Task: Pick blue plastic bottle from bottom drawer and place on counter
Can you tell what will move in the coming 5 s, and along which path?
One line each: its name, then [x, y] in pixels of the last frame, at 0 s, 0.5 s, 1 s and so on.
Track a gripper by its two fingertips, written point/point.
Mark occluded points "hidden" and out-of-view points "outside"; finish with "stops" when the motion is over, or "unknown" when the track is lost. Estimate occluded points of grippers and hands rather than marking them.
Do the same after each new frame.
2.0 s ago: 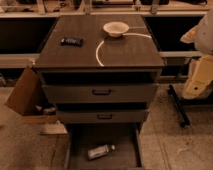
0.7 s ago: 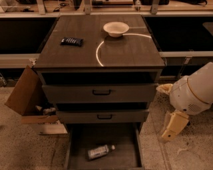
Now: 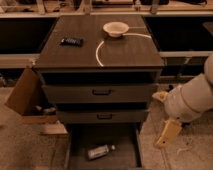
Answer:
robot gripper with yellow fingers: [153, 96]/[156, 147] [140, 115]/[141, 161] [132, 124]/[132, 165] [128, 128]/[128, 167] [127, 129]/[126, 166] [124, 131]/[123, 166] [122, 131]/[121, 165] [119, 133]/[119, 166] [116, 135]/[117, 167] [113, 135]/[114, 167] [110, 136]/[112, 167]

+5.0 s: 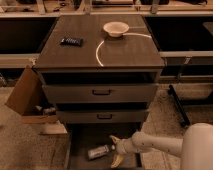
robot gripper with yellow fingers: [110, 136]/[112, 167] [107, 135]/[110, 165] [103, 135]/[108, 164] [99, 135]/[105, 163] [97, 136]/[103, 163] [96, 137]/[102, 164] [95, 138]/[101, 164] [94, 143]/[98, 160] [94, 145]/[98, 158] [95, 145]/[98, 156] [96, 142]/[100, 154]

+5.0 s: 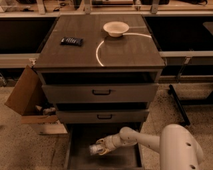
clear plastic bottle with blue label: [102, 148] [105, 145] [108, 143] [111, 140] [115, 137] [116, 137] [117, 136] [119, 133] [120, 130] [121, 127] [125, 120]
robot gripper with yellow fingers: [96, 142]/[100, 154] [101, 140]/[104, 153] [103, 137]/[107, 151] [107, 135]/[111, 148] [111, 132]/[115, 145] [112, 131]/[116, 145] [113, 130]/[118, 144] [114, 126]/[120, 141] [115, 123]/[121, 138] [116, 120]/[123, 135] [119, 112]/[127, 128]

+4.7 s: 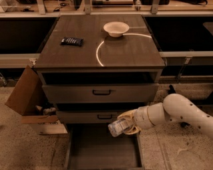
clear plastic bottle with blue label: [122, 126] [126, 117] [130, 109] [134, 100] [137, 84] [140, 71] [135, 65] [129, 55] [126, 50] [124, 48] [124, 49]
robot gripper with yellow fingers: [117, 118]/[125, 133] [120, 109]/[129, 125] [123, 101]/[132, 117] [126, 92]/[136, 109] [130, 75]/[140, 93] [133, 61]/[143, 80] [129, 54]/[138, 74] [124, 45]/[132, 65] [119, 40]/[125, 59] [115, 38]/[120, 56] [116, 39]/[119, 56]

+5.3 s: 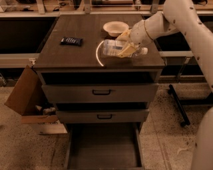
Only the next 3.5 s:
robot gripper with yellow fingers: [116, 40]/[118, 56] [117, 38]/[117, 54] [118, 37]/[118, 52] [120, 35]/[118, 53] [122, 33]/[119, 57] [125, 30]/[121, 58] [132, 23]/[127, 53] [136, 17]/[132, 50]

